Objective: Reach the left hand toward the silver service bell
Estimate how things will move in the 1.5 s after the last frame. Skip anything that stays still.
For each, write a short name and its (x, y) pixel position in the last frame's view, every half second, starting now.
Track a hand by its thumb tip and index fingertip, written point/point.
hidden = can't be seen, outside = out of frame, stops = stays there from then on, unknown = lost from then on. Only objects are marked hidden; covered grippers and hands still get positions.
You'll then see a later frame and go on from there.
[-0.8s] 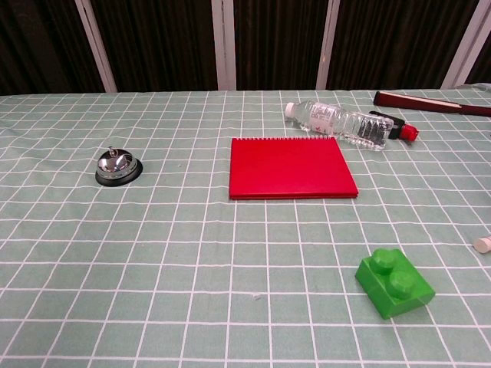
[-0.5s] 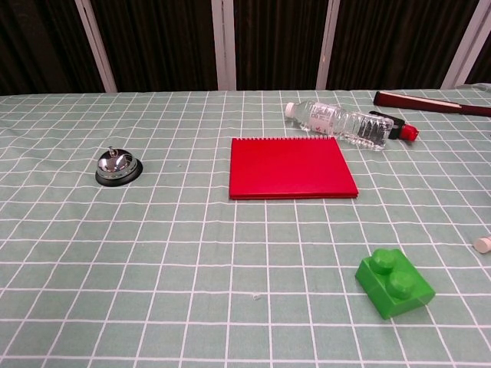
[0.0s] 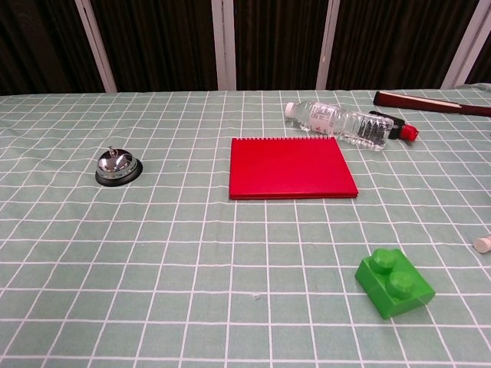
left robot hand: outside outside (72, 165)/(109, 132) (87, 178)/(122, 147)

